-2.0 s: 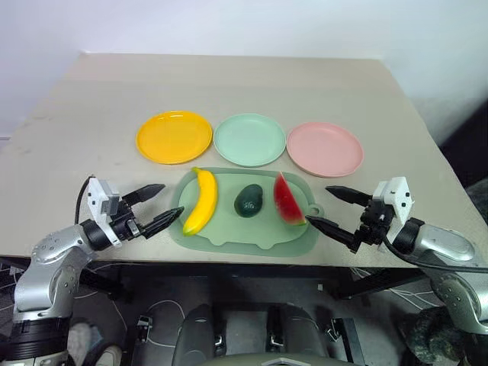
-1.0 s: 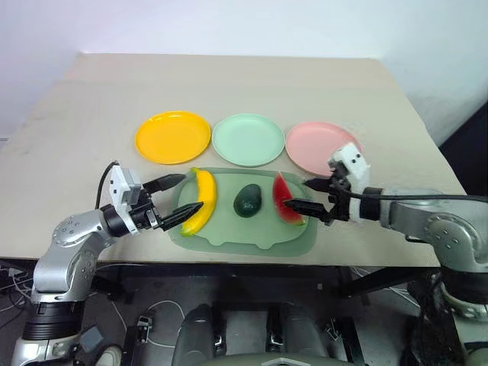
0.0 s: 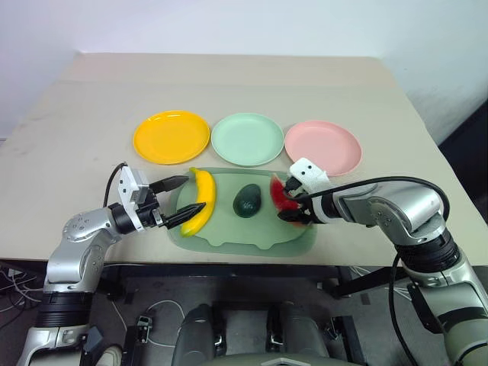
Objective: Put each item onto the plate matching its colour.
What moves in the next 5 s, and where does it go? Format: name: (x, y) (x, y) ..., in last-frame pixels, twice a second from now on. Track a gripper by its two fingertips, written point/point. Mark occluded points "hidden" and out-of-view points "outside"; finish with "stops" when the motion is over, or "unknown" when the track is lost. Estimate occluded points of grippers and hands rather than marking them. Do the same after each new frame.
dark green avocado: (247, 201) (246, 201) (244, 201) (242, 201) (242, 201) (242, 201) (242, 201) (243, 200) (245, 193) (250, 190) (253, 189)
red watermelon slice: (286, 201) (295, 186) (304, 163) (313, 140) (313, 143) (314, 144) (316, 144) (314, 143) stops
left gripper: (189, 178)/(207, 203) (185, 179)/(204, 204) (181, 181)/(200, 206) (176, 182)/(197, 207) (177, 180)/(196, 205) (177, 180)/(196, 205) (178, 179)/(196, 204) (178, 180)/(197, 206) (178, 178)/(197, 203) stops
right gripper: (278, 215)/(288, 187) (284, 194)/(297, 172) (291, 168)/(306, 150) (297, 141)/(316, 128) (277, 156)/(298, 138) (249, 183)/(268, 161) (224, 207)/(242, 180) (227, 210)/(240, 180) (229, 202)/(244, 174) (236, 198)/(253, 173) (239, 196)/(258, 175)

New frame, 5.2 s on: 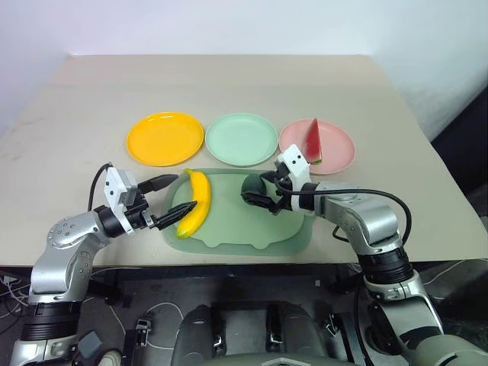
dark green avocado: (254, 189) (252, 188) (249, 186) (246, 184) (246, 171) (244, 158) (242, 148) (241, 148) (241, 149) (245, 149) (248, 149)
left gripper: (178, 176)/(197, 201) (178, 176)/(197, 201) (178, 175)/(197, 200) (178, 175)/(197, 200) (177, 175)/(196, 201) (176, 176)/(195, 202) (175, 176)/(194, 201) (168, 168)/(193, 189) (166, 166)/(197, 182) (172, 181)/(208, 189) (178, 194)/(211, 199)
right gripper: (241, 194)/(259, 175) (241, 194)/(258, 174) (239, 193)/(255, 172) (238, 191)/(252, 171) (233, 179)/(247, 159) (229, 163)/(241, 146) (226, 147)/(239, 131) (233, 187)/(249, 165) (242, 209)/(260, 183) (257, 208)/(275, 181) (266, 205)/(284, 179)

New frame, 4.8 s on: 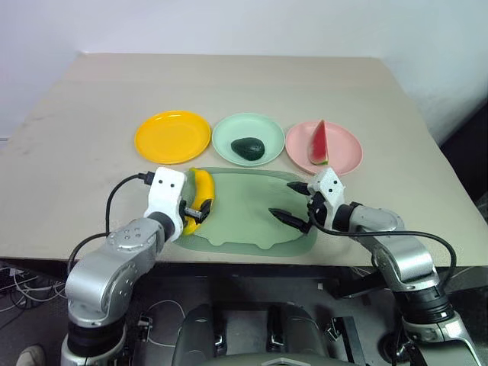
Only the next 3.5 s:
yellow banana: (201, 201) (198, 197) (186, 160) (173, 123) (161, 125) (165, 133) stops
left gripper: (175, 193)/(211, 199) (183, 196)/(210, 199) (171, 162)/(198, 164) (159, 129)/(186, 128) (143, 126)/(174, 124) (157, 133)/(191, 138) (180, 150)/(207, 170) (169, 177)/(191, 202)
right gripper: (268, 209)/(286, 184) (262, 198)/(281, 173) (259, 195)/(278, 169) (256, 191)/(274, 165) (248, 182)/(267, 156) (249, 180)/(269, 154) (253, 188)/(272, 160) (259, 202)/(276, 173)

